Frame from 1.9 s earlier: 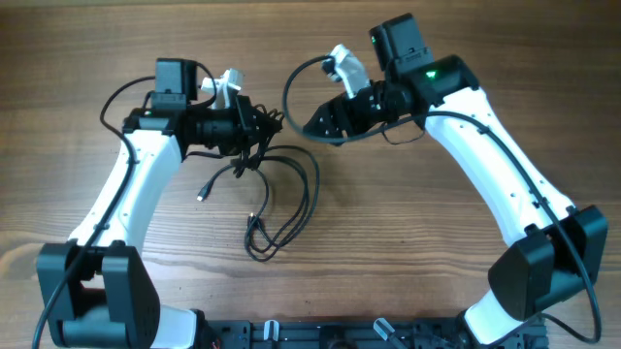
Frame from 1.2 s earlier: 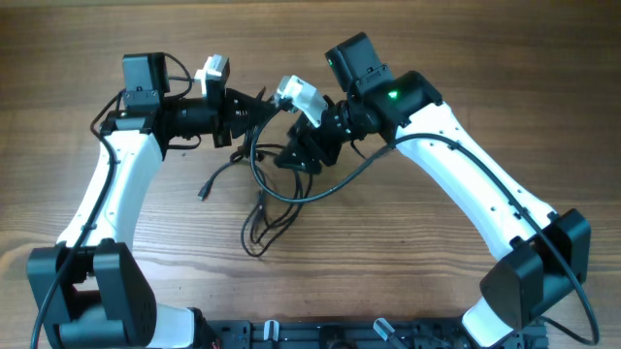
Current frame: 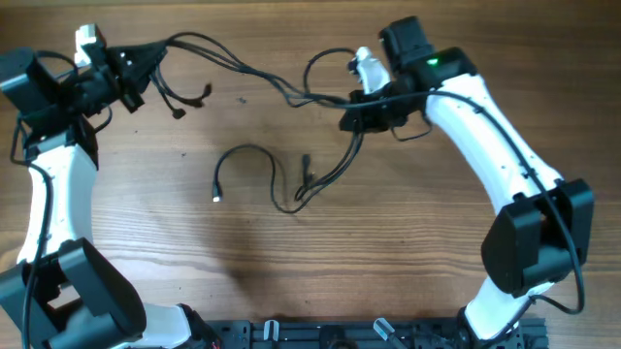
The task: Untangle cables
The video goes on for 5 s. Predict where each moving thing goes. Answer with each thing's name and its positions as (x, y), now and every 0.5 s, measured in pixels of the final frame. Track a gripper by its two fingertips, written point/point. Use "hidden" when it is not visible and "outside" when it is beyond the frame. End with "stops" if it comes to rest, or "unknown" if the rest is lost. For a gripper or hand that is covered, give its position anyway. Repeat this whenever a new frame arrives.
black cable: (283, 116) (324, 107) (331, 127) (328, 156) (330, 165) (330, 165) (329, 153) (329, 117) (332, 88) (336, 83) (391, 78)
black cable: (277, 111) (317, 103) (324, 122) (309, 135) (305, 134) (305, 134) (307, 135) (317, 136) (326, 136) (326, 138) (321, 135)
black cable: (272, 145) (307, 130) (314, 137) (303, 172) (299, 190) (299, 190) (299, 190) (302, 187) (305, 184) stops
robot's left gripper: (165, 51)/(165, 50) (210, 109)/(211, 106) (206, 136)/(229, 112) (207, 140)/(230, 116) (259, 134)/(285, 117) (250, 138)/(275, 110) (245, 139)/(272, 108) (243, 144)/(274, 111) (265, 126)/(297, 106) (324, 111)/(346, 102) (299, 139)/(311, 129)
robot's right gripper: (345, 125)/(347, 125) (378, 57)/(379, 57) (342, 87)/(344, 87) (283, 134)/(321, 120) (336, 95)/(379, 89) (346, 154)/(370, 145) (355, 154)/(356, 154) (343, 36)/(343, 35) (348, 10)/(348, 10) (350, 15)/(351, 15) outside

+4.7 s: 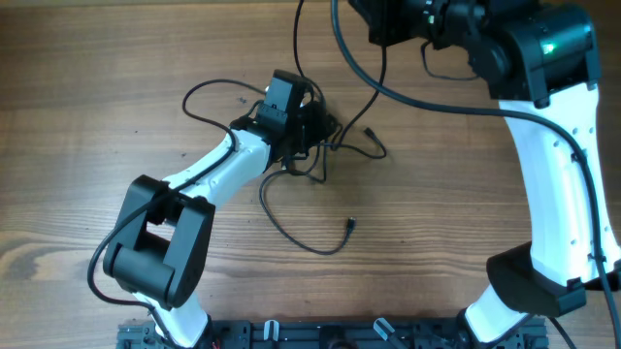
black cable: (338, 81) (427, 76) (477, 58) (512, 63) (535, 115) (542, 146) stops
black cable: (326, 138) (318, 134) (314, 132) (314, 132) (314, 132) (314, 132) (313, 132) (312, 132) (312, 132) (312, 132) (310, 127)
robot's left gripper: (323, 129)/(339, 120) (290, 140)/(302, 130) (256, 139)/(275, 123) (243, 118)/(271, 98) (234, 120)/(269, 96) (233, 121)/(267, 97) (233, 122)/(267, 97) (216, 132)/(247, 106) (177, 137)/(201, 99) stops
robot's right gripper: outside outside outside outside outside (575, 50)/(606, 87) (605, 34)/outside (388, 56)/(428, 58) (294, 151)/(320, 131) (303, 171)/(313, 148) (307, 175)/(314, 155)

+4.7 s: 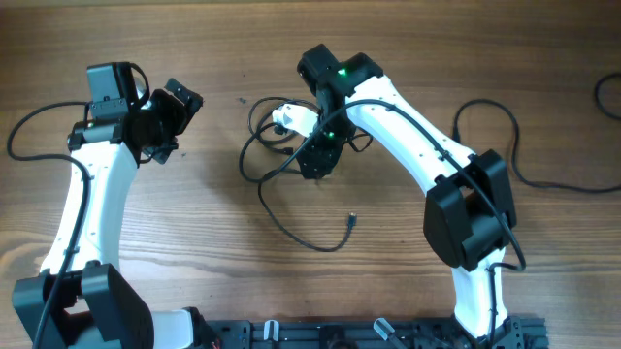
black cable: (312, 132) (309, 125) (306, 118) (311, 100) (319, 78) (309, 82) (304, 84) (311, 88) (316, 91) (320, 87) (329, 87)
robot's left gripper: (176, 136)/(201, 99) (177, 138)/(201, 100) (177, 138)/(201, 101) (177, 139)/(201, 102) (211, 136)/(240, 111) (221, 132)/(250, 109) (221, 129)/(250, 107) (252, 120)/(282, 103) (282, 111)/(302, 103) (289, 99)/(289, 99) (283, 137)/(283, 137)
robot's right gripper: (306, 174)/(314, 155) (313, 178)/(317, 166) (299, 140)/(299, 140) (300, 44)/(301, 44) outside (306, 22)/(306, 22) (309, 37)/(310, 37) (311, 37)/(311, 38) (307, 40)/(307, 41) (312, 38)/(312, 38) (359, 23)/(359, 24)

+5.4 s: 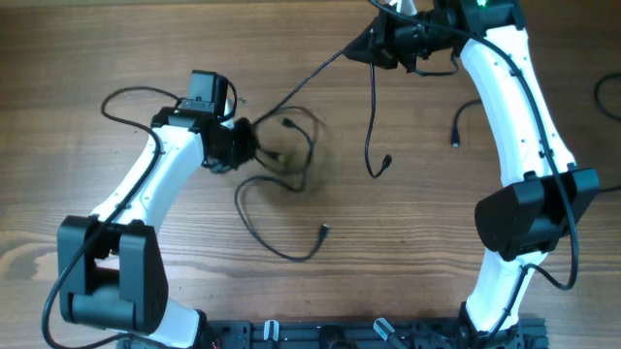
black cable: (325, 111) (325, 108) (325, 106) (321, 106) (304, 110) (286, 115) (270, 118) (260, 115) (258, 108) (287, 85) (471, 60)
black cable: (279, 190) (274, 191) (268, 193) (266, 194) (274, 192) (282, 190) (289, 188) (290, 189) (291, 189) (293, 182) (293, 182)
robot's left gripper: (253, 155)/(253, 155) (239, 119)/(239, 119) (222, 126)/(222, 126) (237, 113)/(237, 113) (243, 93)/(243, 93) (220, 116)/(220, 115) (233, 111)/(233, 111) (226, 98)/(226, 98) (213, 103)/(213, 101) (171, 154)/(184, 115) (167, 156)/(187, 117)
robot's right gripper: (349, 51)/(349, 52) (360, 52)/(360, 52) (357, 54)/(357, 54) (362, 57)/(362, 57) (343, 76)/(343, 76) (340, 72)/(379, 78) (290, 107)/(308, 96) (258, 121)/(269, 109) (244, 121)/(244, 121) (299, 64)/(300, 64) outside

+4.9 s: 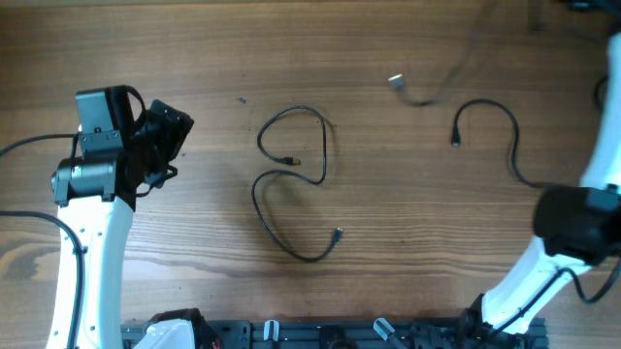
black cable: (456, 58) (530, 68) (532, 47) stops
black cable: (293, 182) (293, 182) (293, 182) (293, 182) (293, 182) (293, 182) (305, 161) (377, 112) (569, 98) (557, 134) (557, 134)
robot's left gripper: (167, 156)/(187, 117) (170, 158)/(191, 121) (169, 156)/(191, 119) (139, 151)/(161, 112) (124, 161)/(145, 119) (126, 164)/(147, 122) (138, 167)/(161, 126) (178, 149)/(209, 115) (182, 148)/(213, 115) stops
robot's right gripper: outside outside (487, 30)/(524, 54) (330, 111)/(365, 108) (308, 158)/(339, 152) (306, 176)/(323, 172) (312, 171)/(313, 171) (482, 21)/(483, 21) outside (580, 71)/(599, 102) (423, 44)/(461, 46)

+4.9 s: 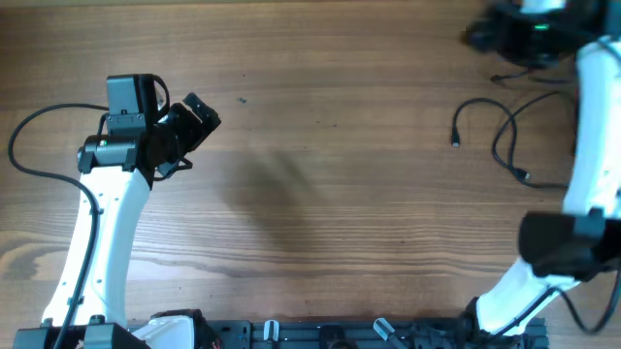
robot's left gripper: (183, 149)/(215, 114) (183, 149)/(215, 114) (183, 149)/(215, 114) (183, 148)/(215, 114) (183, 148)/(215, 114) (183, 149)/(215, 114) (183, 149)/(215, 114) (183, 149)/(215, 114) (169, 145)/(203, 110) (148, 177)/(190, 163) (158, 188)/(205, 182)
robot's right gripper: (462, 37)/(497, 48) (335, 99)/(386, 85) (351, 107)/(405, 94) (347, 48)/(401, 16) (424, 107)/(483, 84) (420, 181)/(474, 161) (417, 191)/(469, 173) stops

